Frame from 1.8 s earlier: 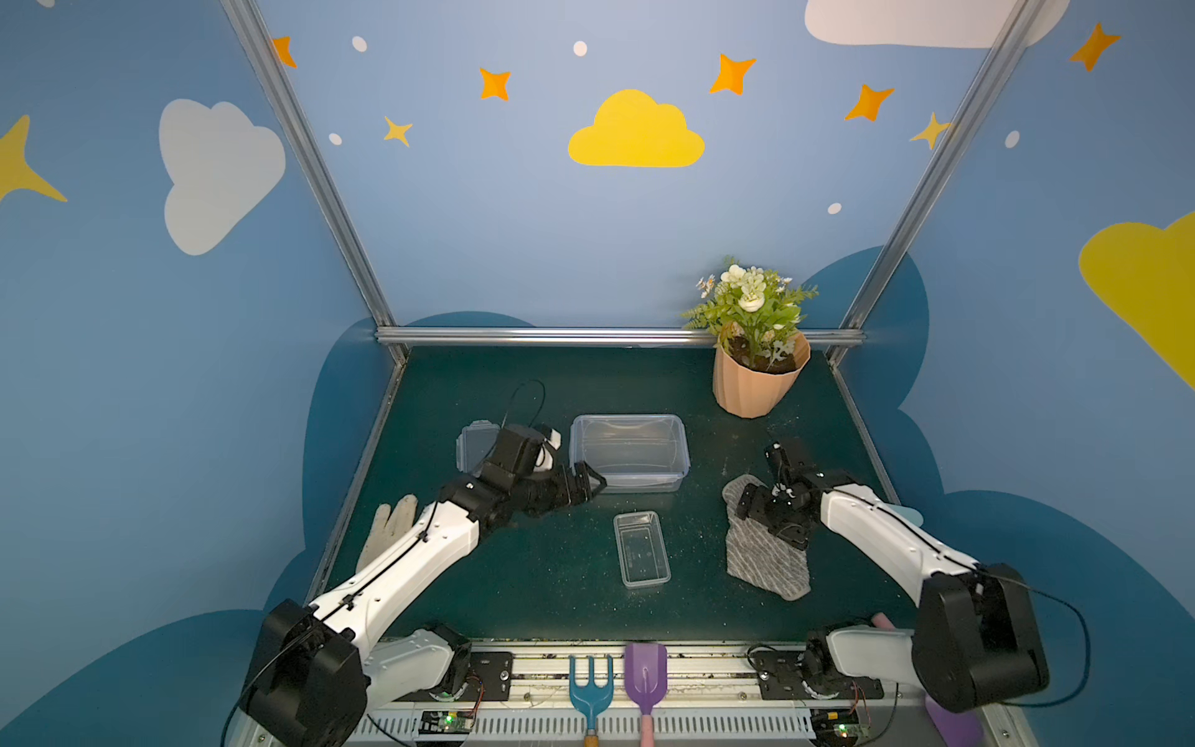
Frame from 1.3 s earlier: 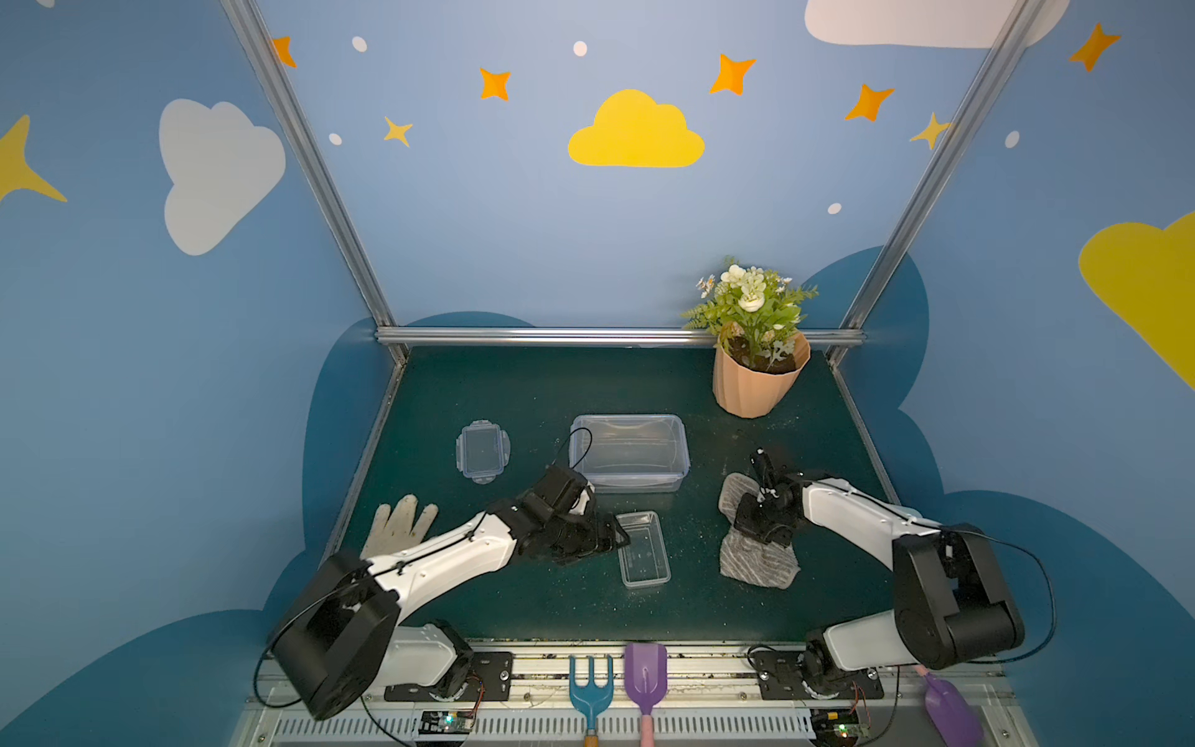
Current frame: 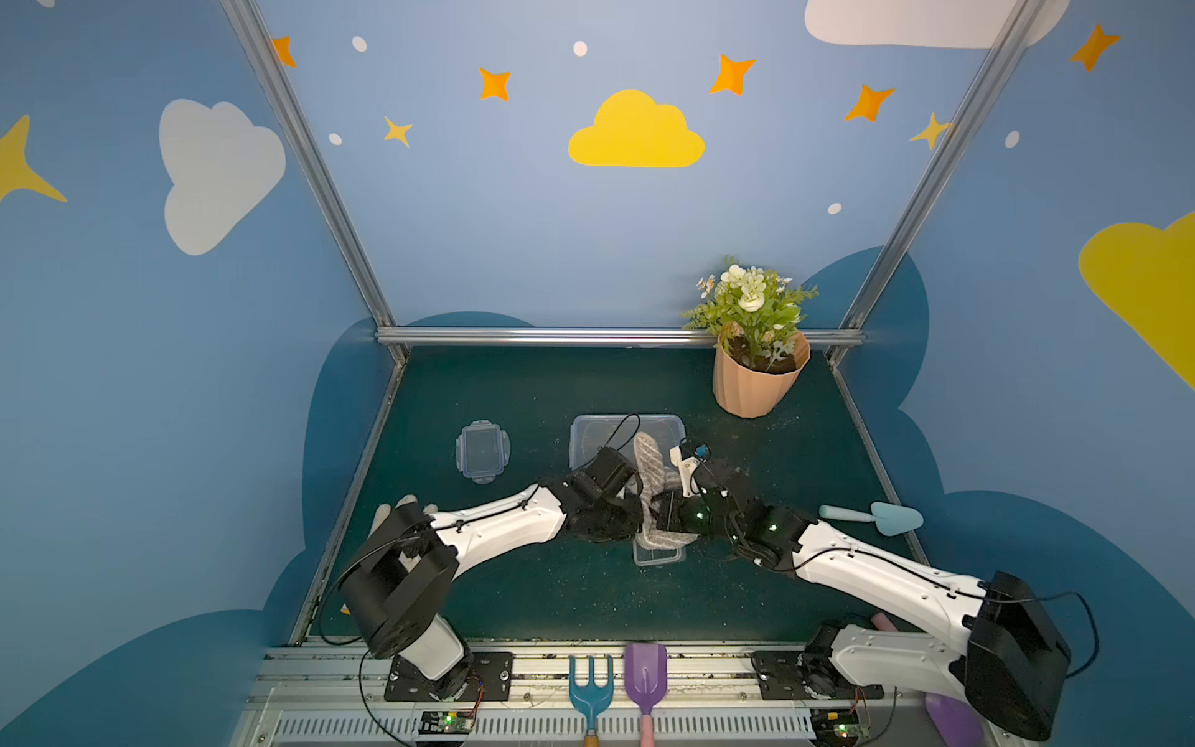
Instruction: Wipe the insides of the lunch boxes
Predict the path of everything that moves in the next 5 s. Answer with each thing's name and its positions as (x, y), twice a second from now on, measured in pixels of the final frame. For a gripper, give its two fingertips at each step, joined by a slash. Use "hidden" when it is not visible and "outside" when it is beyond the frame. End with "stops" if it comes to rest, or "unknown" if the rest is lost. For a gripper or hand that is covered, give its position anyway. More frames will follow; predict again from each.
small clear lunch box: (657, 530) (644, 517) (635, 521) (643, 500) (645, 489) (639, 484) (638, 481) (639, 461) stops
gray striped cloth: (657, 497) (640, 491) (635, 502) (640, 484) (642, 474) (635, 465) (637, 462) (641, 437) stops
robot's left gripper: (643, 527)/(644, 527) (628, 512)/(629, 511) (615, 514)/(617, 514) (628, 502)/(629, 501) (632, 486)/(633, 486) (619, 475)/(620, 475) (624, 471)/(625, 471) (647, 454)/(648, 454) (651, 459)/(652, 459) (635, 467)/(636, 467) (630, 456)/(631, 456)
robot's right gripper: (644, 504)/(644, 504) (630, 506)/(630, 506) (617, 524)/(617, 524) (626, 494)/(626, 494) (651, 461)/(651, 461) (639, 486)/(639, 486) (625, 481)/(625, 481) (641, 428)/(641, 428) (664, 431)/(664, 431) (660, 476)/(660, 476) (633, 442)/(633, 442)

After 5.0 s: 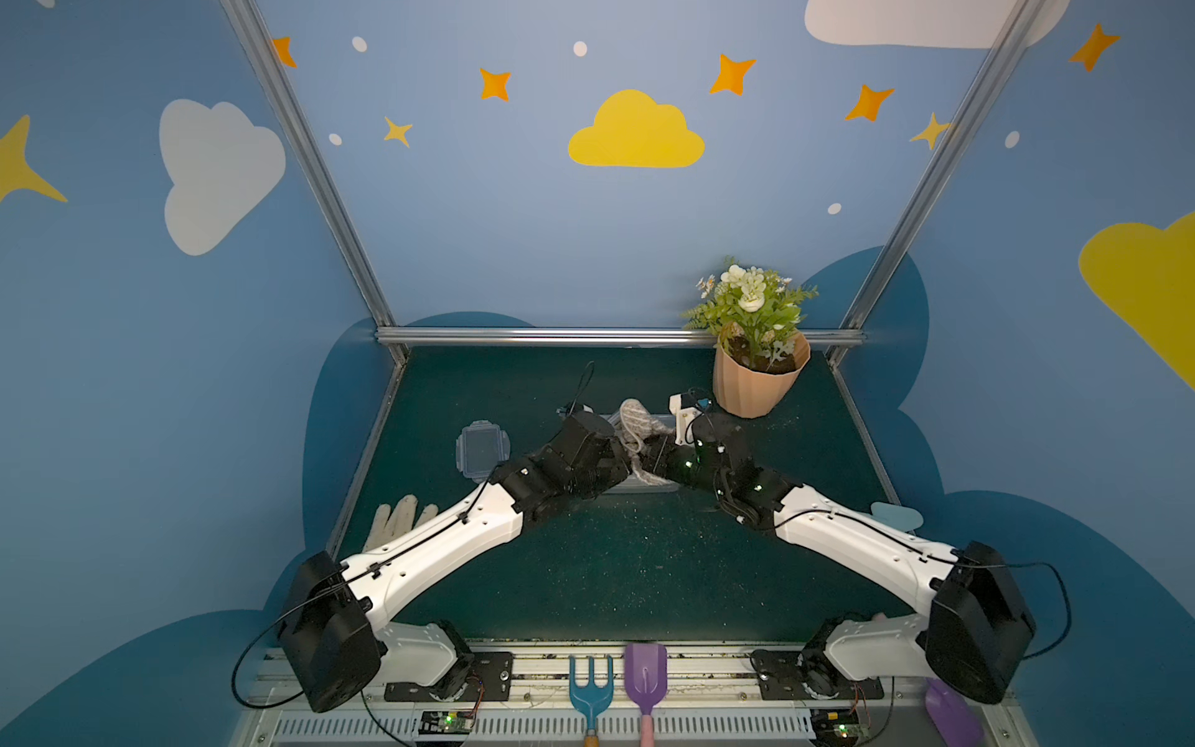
small clear lunch box: (644, 454) (608, 435) (572, 416) (536, 398) (539, 418) (536, 426) (536, 426) (536, 426) hidden hidden (536, 426)
gray striped cloth: (640, 441) (682, 458) (723, 476) (764, 493) (762, 495) (756, 506) stops
robot's left gripper: (630, 456)/(631, 456) (627, 446)/(627, 445) (556, 414)/(557, 414) (518, 406)/(519, 406) (522, 423)/(523, 422) (507, 426)/(538, 423) (517, 372)/(552, 363) (559, 423)/(593, 409) (584, 427)/(620, 421) (561, 443)/(598, 436) (569, 448)/(601, 437)
robot's right gripper: (633, 442)/(633, 442) (655, 422)/(655, 422) (727, 442)/(727, 442) (760, 483)/(760, 483) (760, 488)/(760, 488) (746, 469)/(772, 489) (738, 453)/(770, 468) (688, 424)/(707, 441) (683, 425)/(693, 443) (685, 423)/(692, 440) (678, 432)/(682, 445)

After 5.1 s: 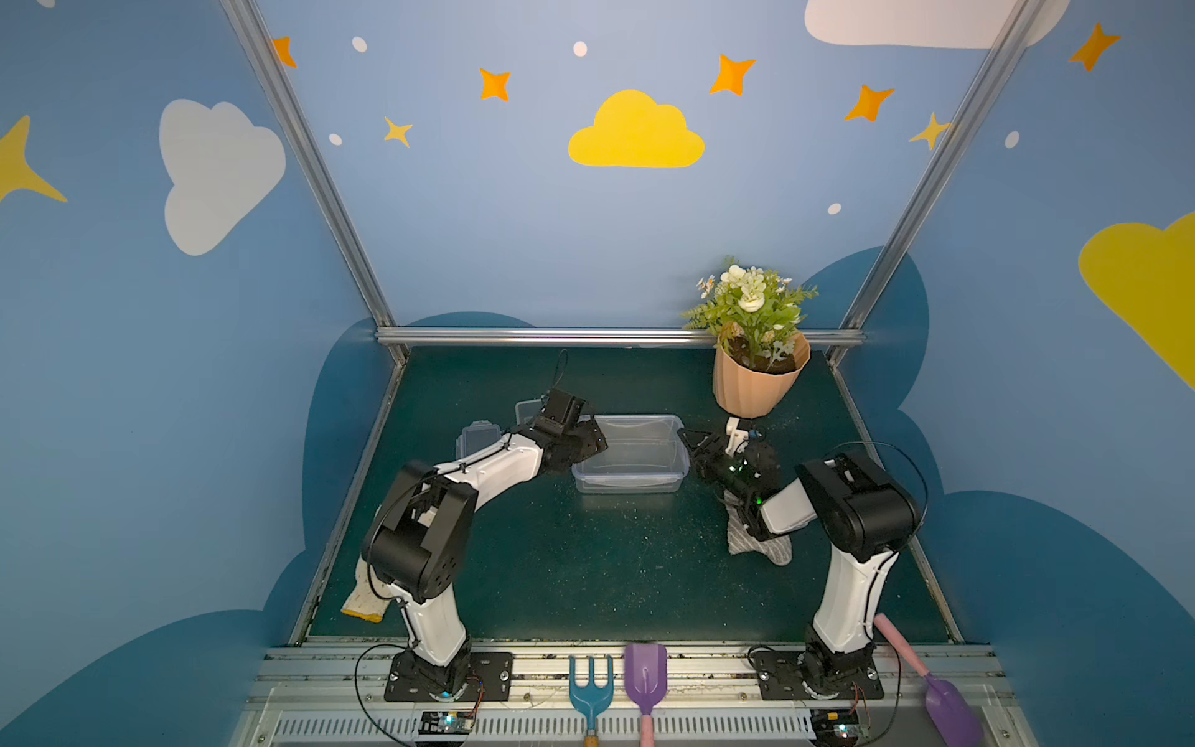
robot's right gripper: (678, 432)/(681, 444) (678, 431)/(680, 442) (679, 431)/(680, 437) (679, 432)/(680, 438) (680, 437)/(683, 443) (683, 438)/(684, 439) (670, 444)/(690, 459) (683, 452)/(693, 462) (690, 460)/(692, 461) stops

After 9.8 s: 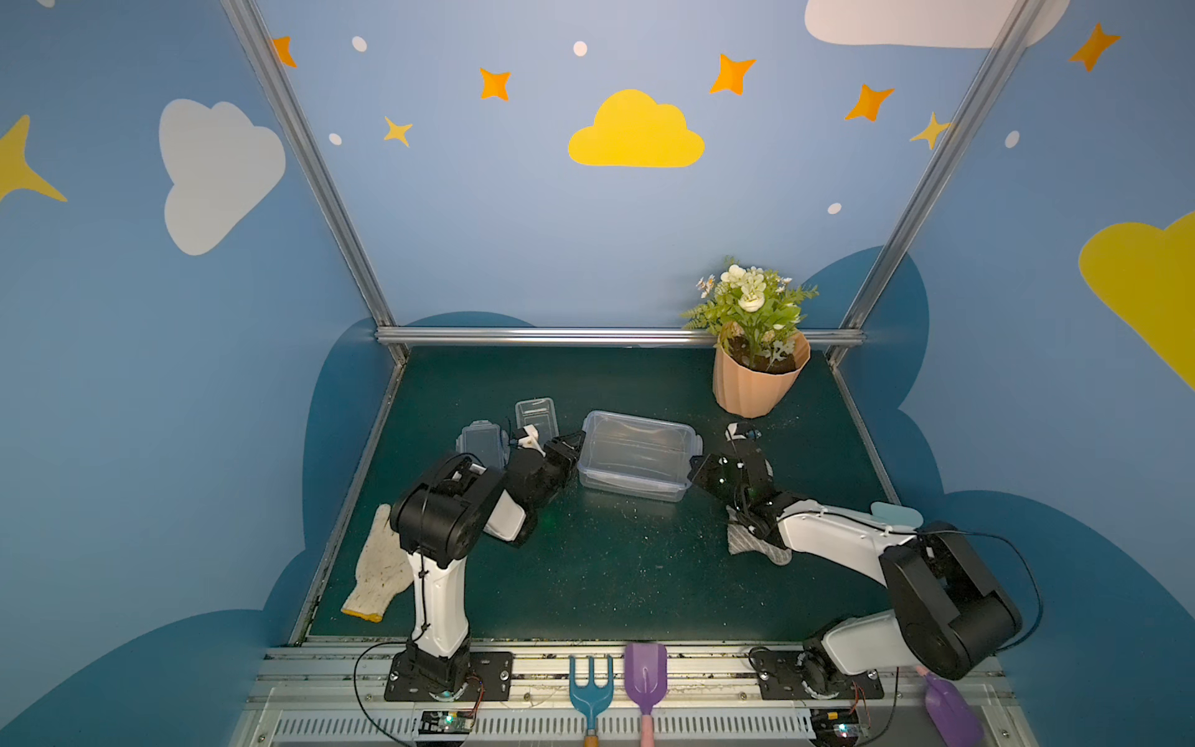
robot's left gripper: (583, 440)/(586, 432) (583, 440)/(586, 434) (584, 438)/(588, 433) (584, 440)/(589, 435) (580, 447)/(587, 442) (580, 450)/(586, 447) (556, 483)/(591, 468) (587, 389)/(631, 390) (610, 411)/(646, 418) (592, 439)/(625, 436) (587, 481)/(621, 473)
robot's right gripper: (692, 463)/(693, 464) (692, 463)/(694, 464) (695, 463)/(696, 464) (696, 464)/(698, 464) (697, 463)/(699, 464) (698, 468)/(700, 469) (691, 468)/(713, 479) (702, 479)/(734, 494) (662, 529)/(691, 540) (658, 484)/(679, 498) (647, 445)/(664, 459)

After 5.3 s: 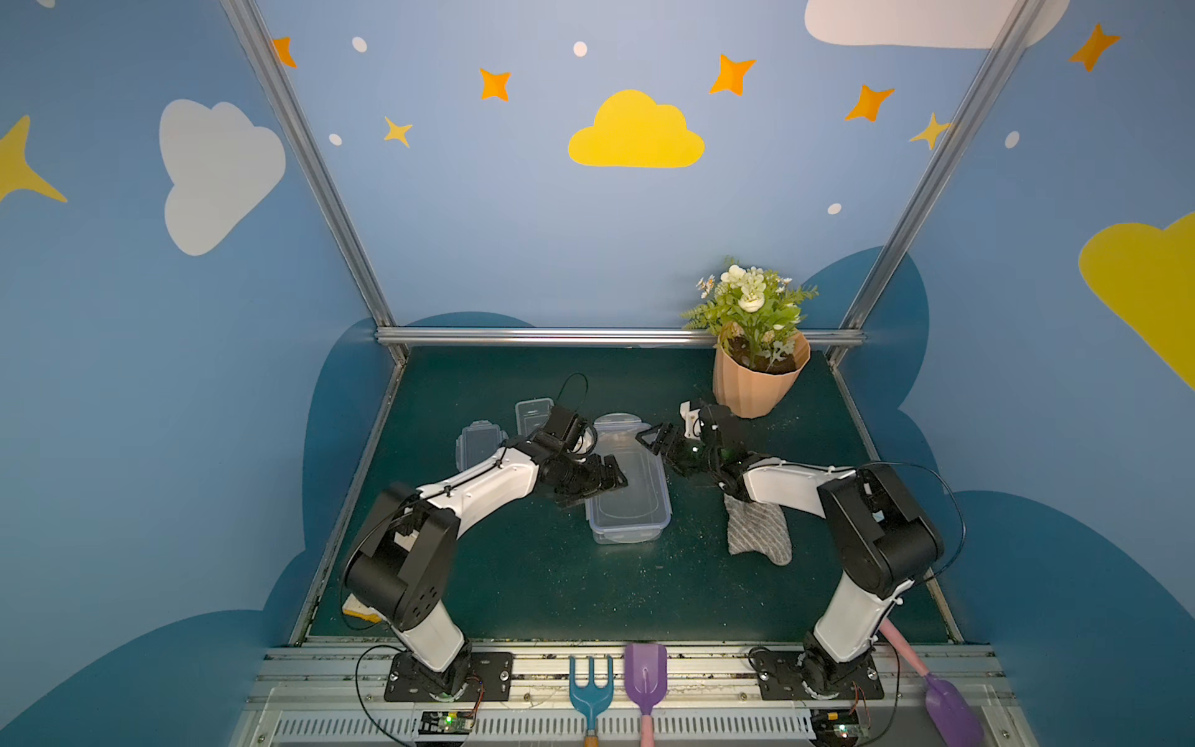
robot's right gripper: (637, 436)/(654, 451) (658, 457)/(676, 474) (667, 468)/(675, 480) (662, 466)/(667, 477) (657, 463)/(661, 472) (658, 465)/(660, 470) (658, 464)/(660, 469) (658, 468)/(663, 473) (655, 465)/(663, 469) (653, 464)/(662, 469) (651, 466)/(667, 478)

